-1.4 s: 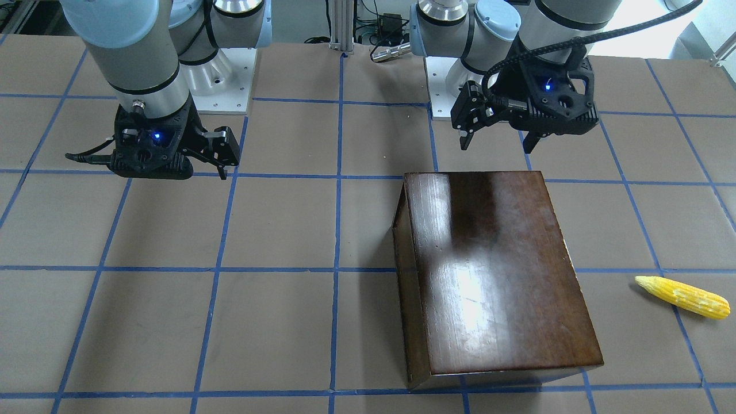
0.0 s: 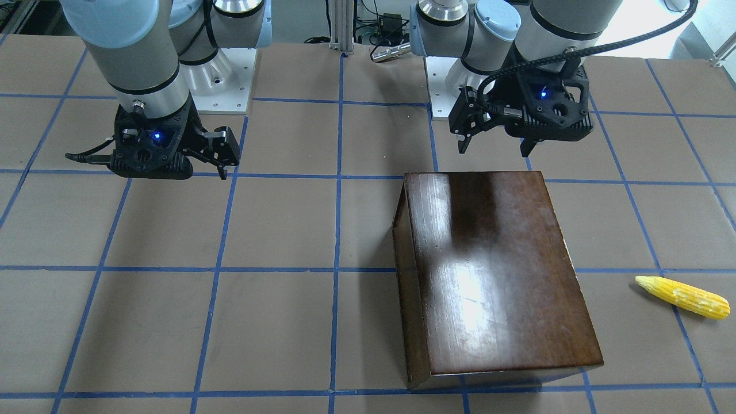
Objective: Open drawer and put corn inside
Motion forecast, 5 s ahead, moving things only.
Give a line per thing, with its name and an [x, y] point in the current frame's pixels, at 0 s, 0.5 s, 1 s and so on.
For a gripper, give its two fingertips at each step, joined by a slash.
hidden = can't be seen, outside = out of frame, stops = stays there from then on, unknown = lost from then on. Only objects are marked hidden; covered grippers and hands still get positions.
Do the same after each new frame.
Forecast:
robot's left gripper: [519, 153]/[462, 149] [518, 154]/[462, 152] [529, 157]/[473, 157] [582, 177]/[530, 178] [620, 203]/[572, 200] [629, 239]/[584, 236] [624, 254]/[585, 252] [613, 258]/[578, 256] [607, 265]/[572, 262] [604, 268]/[569, 262] [599, 270]/[565, 264]

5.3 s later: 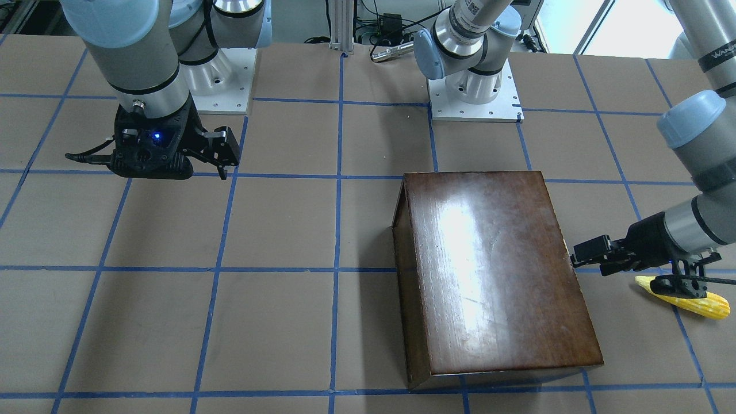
wooden drawer with pale interior: hidden hidden hidden hidden [510, 274] [519, 274] [528, 274] [536, 274] [543, 274] [550, 274] [558, 274]
robot's left gripper: [597, 271]/[564, 266] [595, 271]/[563, 268] [592, 272]/[560, 270] [592, 273]/[560, 271] [601, 272]/[570, 271] [612, 271]/[581, 270] [621, 271]/[590, 270] [630, 270]/[600, 270] [639, 270]/[606, 271] [646, 270]/[613, 271] [652, 269]/[618, 270]

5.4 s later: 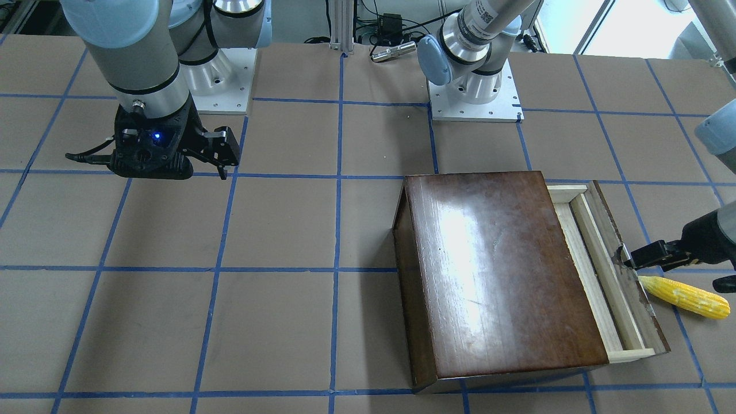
robot's left gripper: [658, 267]/[624, 269] [666, 267]/[630, 269] [688, 267]/[649, 268] [705, 264]/[662, 255] [707, 276]/[665, 253] [711, 288]/[675, 254] [718, 299]/[690, 261] [712, 307]/[688, 269] [696, 313]/[676, 275] stops

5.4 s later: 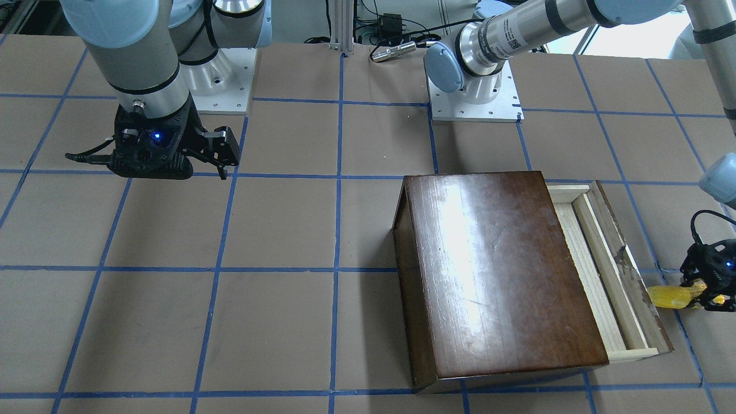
yellow corn cob: [687, 297] [690, 297] [696, 292] [701, 279] [707, 265] [672, 258] [634, 251] [616, 252] [604, 255] [595, 259] [588, 259]
robot's left gripper: [685, 306]/[676, 291] [688, 305]/[680, 293] [713, 300]/[703, 289] [730, 281]/[717, 271] [707, 256]/[691, 248] [667, 246]/[651, 242] [634, 238]/[620, 238] [609, 240]/[595, 241] [604, 242]/[592, 243] [606, 240]/[589, 243] [624, 237]/[581, 242]

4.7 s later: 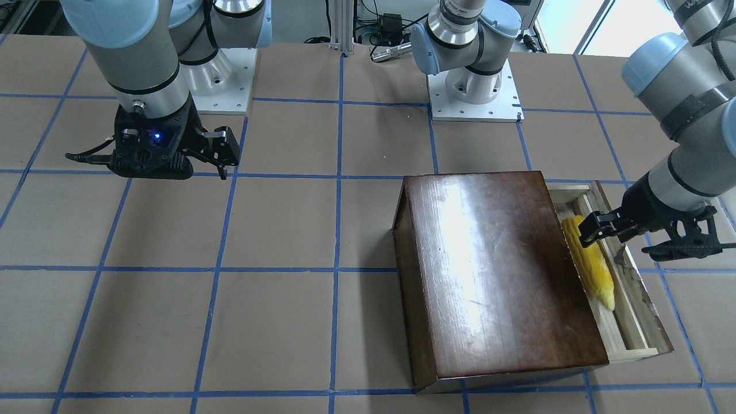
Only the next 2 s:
robot's left gripper: [613, 239]/[584, 243] [628, 235]/[582, 241] [627, 223]/[578, 228] [565, 200]/[509, 199] [526, 162]/[468, 159]

